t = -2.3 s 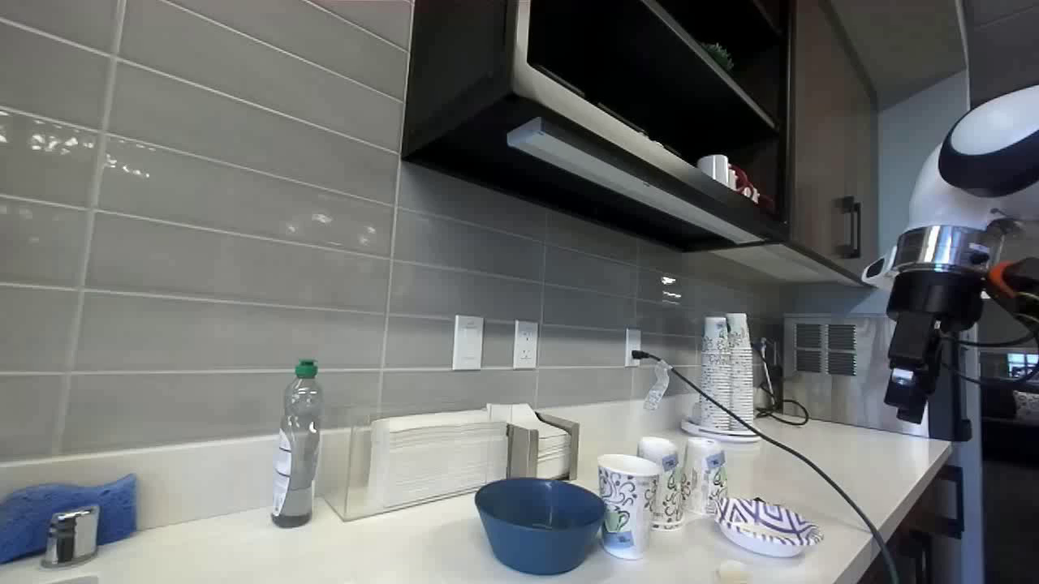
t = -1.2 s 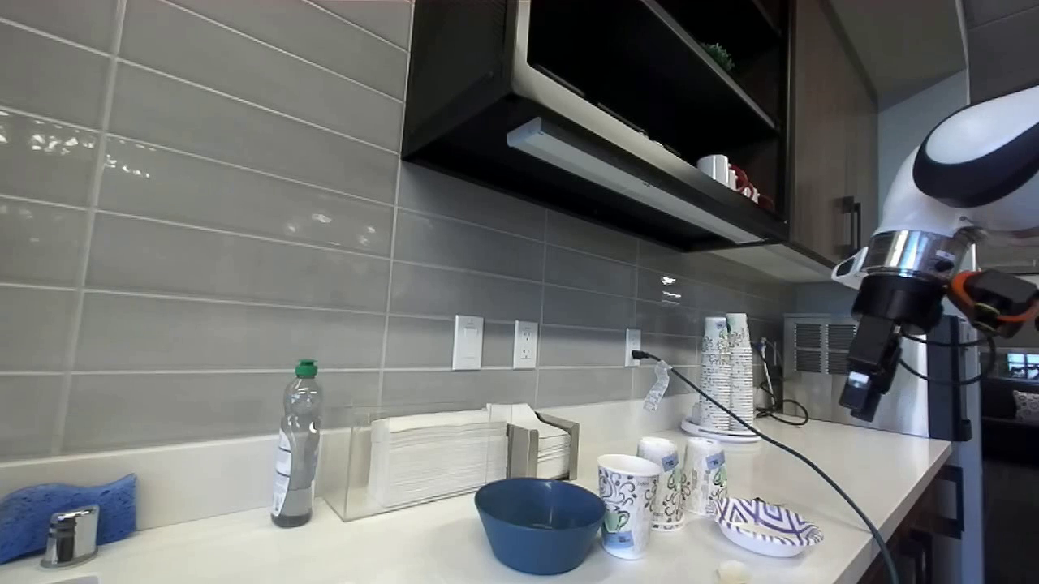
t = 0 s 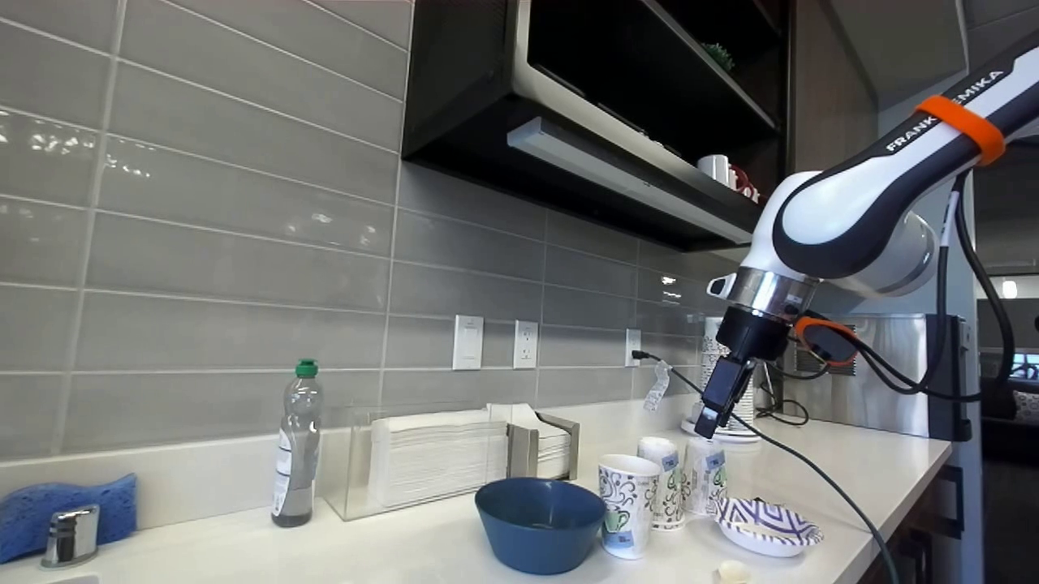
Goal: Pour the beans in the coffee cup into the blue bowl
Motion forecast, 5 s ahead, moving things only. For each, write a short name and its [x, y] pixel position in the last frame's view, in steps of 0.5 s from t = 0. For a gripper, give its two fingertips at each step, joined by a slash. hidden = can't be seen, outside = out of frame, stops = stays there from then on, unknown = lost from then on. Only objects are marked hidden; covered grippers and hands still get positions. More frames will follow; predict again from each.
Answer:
patterned paper coffee cup: [627, 506] [627, 506] [627, 506] [627, 506] [627, 506] [630, 506] [635, 505] [627, 494] [606, 475] [584, 457] [576, 445]
gripper: [717, 424]/[703, 435] [713, 425]/[696, 434] [698, 437]/[670, 442] [689, 449]/[656, 453] [679, 456]/[644, 459] [669, 468]/[648, 470] [657, 469]/[656, 469] [651, 455]/[650, 455] [623, 407]/[622, 408] [587, 408]/[587, 408] [587, 407]/[586, 408]

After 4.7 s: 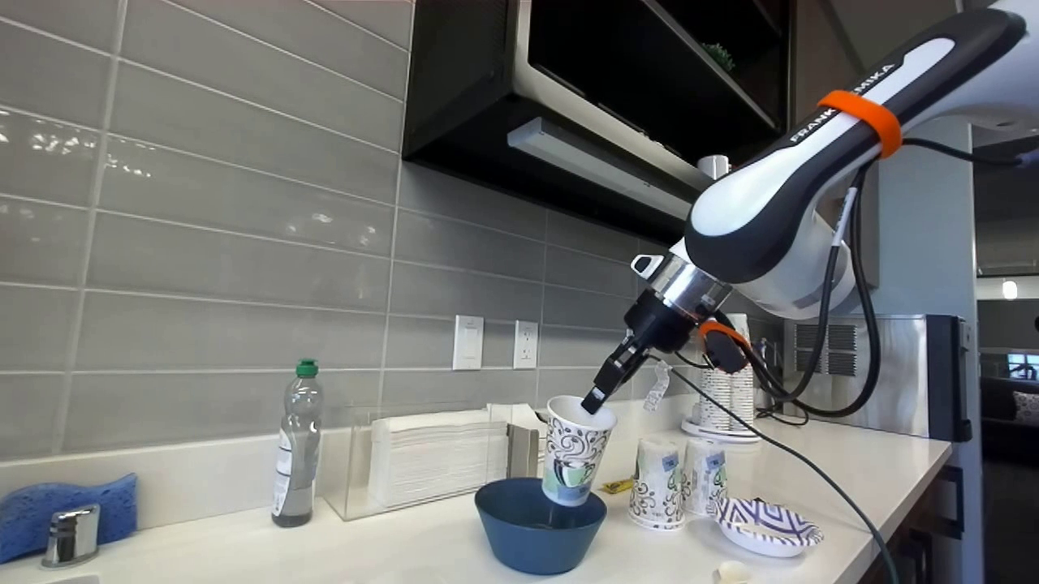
patterned paper coffee cup: [575, 448] [575, 441] [557, 420] [566, 415] [585, 401] [581, 401] [583, 407] [584, 407] [586, 407] [581, 412] [572, 423]
gripper: [588, 408]/[587, 409] [583, 401]/[582, 402] [561, 378]/[561, 380] [569, 378]/[569, 379] [586, 362]/[586, 364] [574, 364]/[574, 365] [590, 378]/[590, 380] [600, 386]/[601, 388] [580, 368]/[581, 370] [565, 379]/[565, 381] [561, 389]/[561, 392]

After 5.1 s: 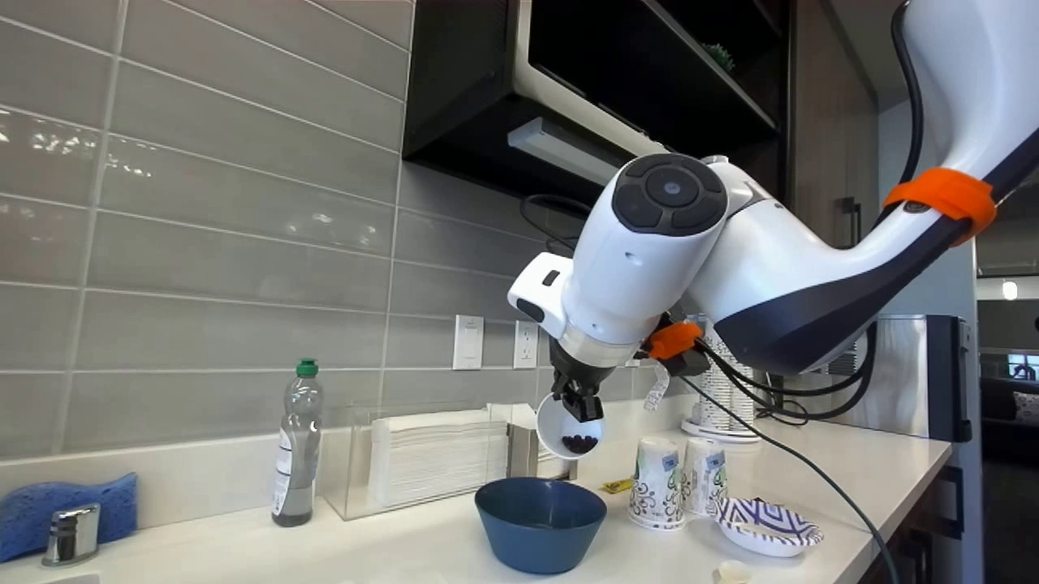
patterned paper coffee cup: [570, 427] [559, 422] [557, 416] [554, 409] [547, 402] [543, 395] [540, 389] [538, 384] hidden hidden hidden
dark beans: [580, 443] [569, 434] [567, 425] [564, 419] [556, 414] [549, 414] [543, 417] [537, 421] hidden hidden hidden
gripper: [556, 391]/[557, 393] [545, 389]/[545, 391] [541, 383]/[541, 385] [541, 375]/[541, 377] [534, 367]/[534, 369] [526, 362]/[527, 364] [525, 361]/[525, 363] [521, 357]/[521, 360] [519, 353]/[519, 355] [517, 342]/[517, 344] [518, 325]/[518, 328]

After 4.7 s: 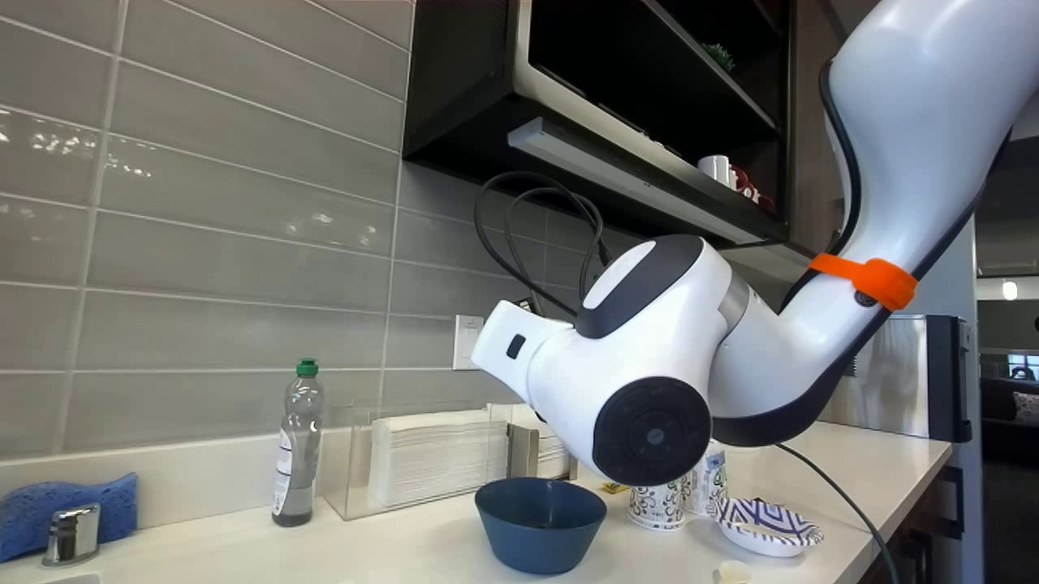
patterned paper coffee cup: hidden hidden hidden [584, 318] [596, 325] [608, 337] [637, 356] [656, 388] [668, 422] [676, 445] [683, 468]
gripper: [518, 337]/[518, 340] [518, 325]/[519, 327] [543, 308]/[543, 310] [573, 287]/[573, 289] [598, 290]/[597, 292] [606, 296]/[606, 298] [640, 315]/[639, 316] [687, 344]/[685, 345] [688, 381]/[686, 381] [693, 412]/[691, 412] [698, 418]/[696, 418]

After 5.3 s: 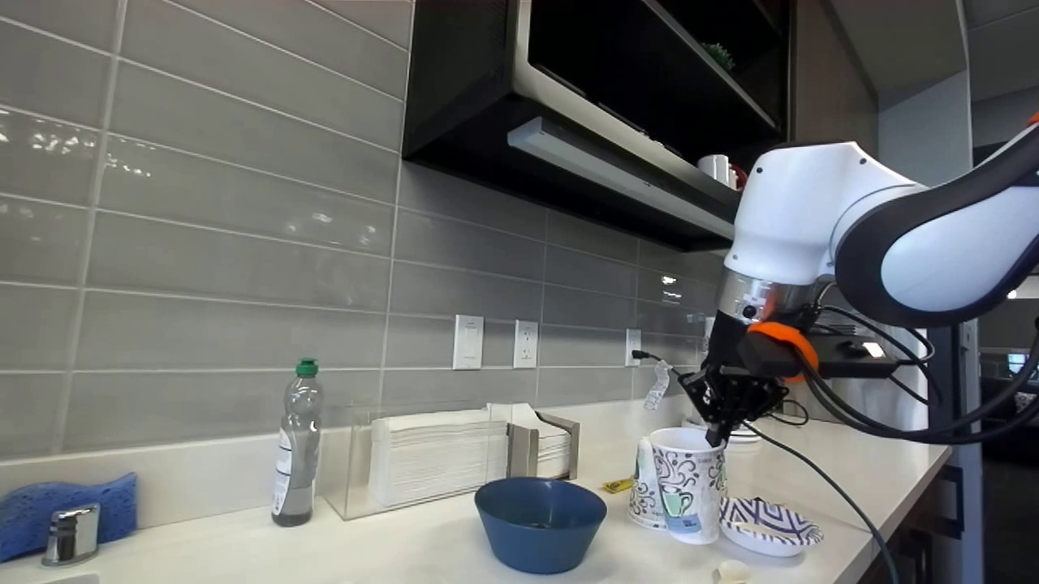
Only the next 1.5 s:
patterned paper coffee cup: [688, 483] [677, 505] [672, 526] [679, 537]
gripper: [714, 441]/[711, 441] [705, 463]/[703, 463] [703, 486]/[700, 485] [711, 490]/[689, 487]

